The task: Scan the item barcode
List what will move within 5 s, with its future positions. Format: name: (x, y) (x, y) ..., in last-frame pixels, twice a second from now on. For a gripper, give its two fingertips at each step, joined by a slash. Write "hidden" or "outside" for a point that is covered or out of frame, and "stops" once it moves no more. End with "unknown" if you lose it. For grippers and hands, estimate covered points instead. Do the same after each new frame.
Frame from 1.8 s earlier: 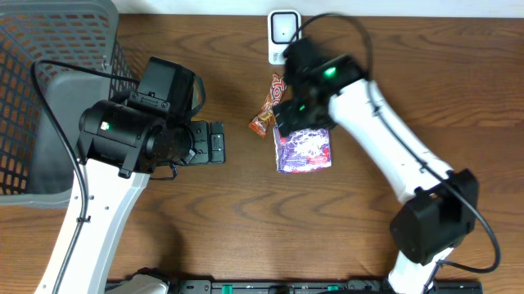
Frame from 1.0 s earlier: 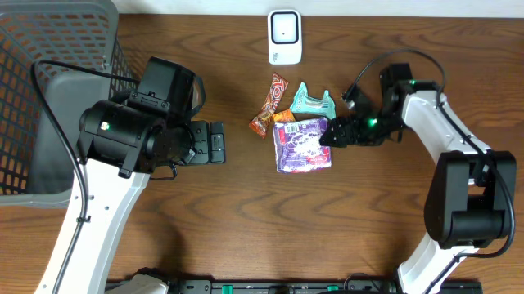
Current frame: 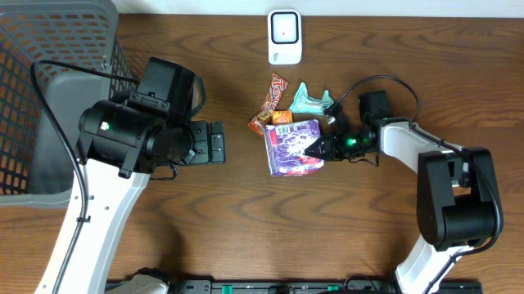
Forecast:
purple and pink packet: (294, 148) (315, 101) (352, 121) (335, 143) (323, 147) (320, 147) (312, 125) (301, 72) (298, 28) (353, 27) (478, 67)
right gripper: (305, 151)/(307, 154) (328, 110)/(329, 114) (343, 128)/(346, 131) (329, 130)/(332, 140) (324, 124)/(328, 139) (330, 142)/(333, 147) (321, 127)/(323, 131) (309, 81)/(311, 84) (306, 40)/(308, 44) (360, 36)/(362, 40) (478, 66)/(480, 71)

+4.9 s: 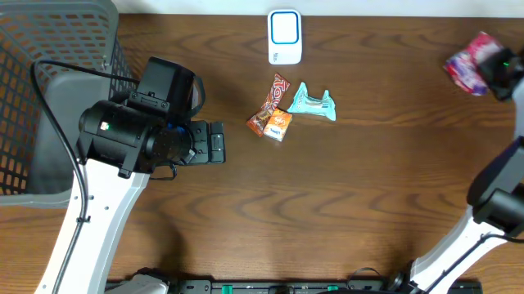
purple and pink packet: (476, 64) (487, 83) (498, 101) (505, 113) stops
teal pouch: (312, 103) (312, 103) (312, 103) (312, 103) (312, 103) (310, 104) (308, 106) (318, 124) (326, 138) (327, 138) hidden
right gripper: (480, 66)/(481, 70) (469, 65)/(473, 73) (458, 64)/(464, 77) (415, 70)/(425, 86) (321, 84)/(342, 104) (316, 92)/(329, 105) (311, 99)/(316, 107) (319, 115)/(322, 121) (322, 119)/(325, 125) (302, 125)/(306, 137) (300, 142)/(309, 146)

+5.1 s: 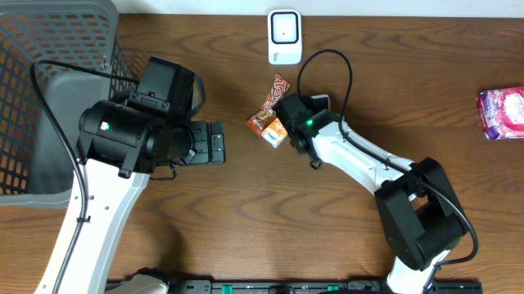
teal pouch: hidden hidden (320, 108) (326, 120) (336, 127) (338, 128) (340, 129) (350, 118) (351, 118) (352, 115) (353, 112)
right gripper: (301, 144)/(311, 145) (309, 147)/(314, 149) (319, 120)/(322, 124) (327, 120)/(329, 124) (349, 123)/(355, 133) (349, 107)/(358, 113) (332, 124)/(334, 131) (346, 123)/(349, 127) (347, 105)/(352, 111) (346, 104)/(350, 110) (345, 103)/(348, 108)

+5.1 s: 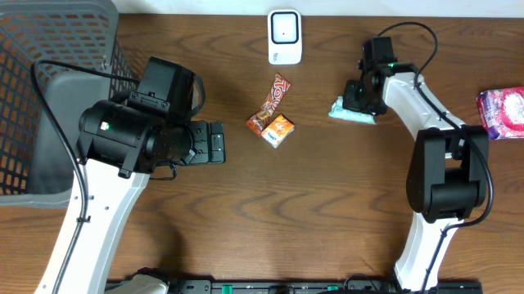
teal pouch: (353, 112) (352, 120) (351, 122) (350, 129) (344, 137) (336, 140) (347, 131) (363, 113) hidden (335, 126) (324, 87)
right gripper: (345, 103)/(348, 108) (343, 100)/(347, 107) (338, 110)/(348, 118) (333, 122)/(342, 128) (329, 125)/(335, 131) (329, 125)/(332, 131) (335, 129)/(339, 133) (330, 117)/(335, 120) (314, 120)/(318, 125) (327, 107)/(331, 115) (317, 87)/(320, 92)

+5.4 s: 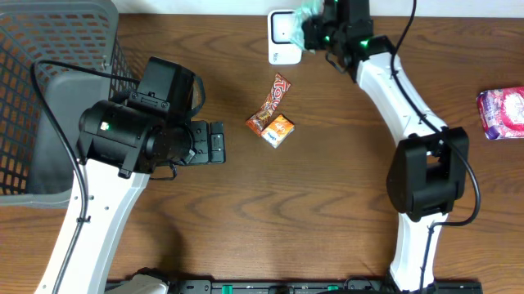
teal pouch: (306, 22) (278, 24) (319, 31) (443, 113) (478, 109) stops
small orange pack: (278, 131) (278, 131) (278, 131) (278, 131) (278, 131) (278, 131) (278, 131) (274, 130) (269, 132) (298, 100) (302, 84)
right gripper: (305, 29)/(306, 34) (277, 33)/(278, 38) (319, 38)/(322, 42) (436, 92)/(440, 96) (409, 78)/(409, 93) (324, 72)/(318, 86) (283, 111)/(283, 122) (276, 122)/(285, 130) (272, 128)/(276, 132) (300, 97)/(302, 100) (304, 82)/(305, 85)

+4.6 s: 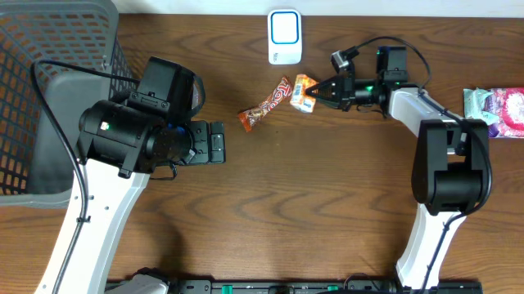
small orange pack: (304, 93) (301, 78) (296, 47) (302, 71) (334, 67) (319, 14) (300, 4) hidden hidden hidden (463, 92)
right gripper: (305, 91)/(307, 93) (303, 76)/(304, 79) (299, 46)/(300, 49) (305, 69)/(307, 73) (329, 65)/(331, 70) (316, 20)/(319, 23) (292, 16)/(296, 19) (280, 33)/(283, 35) (358, 42)/(361, 45) (410, 85)/(413, 91) (366, 80)/(366, 98)

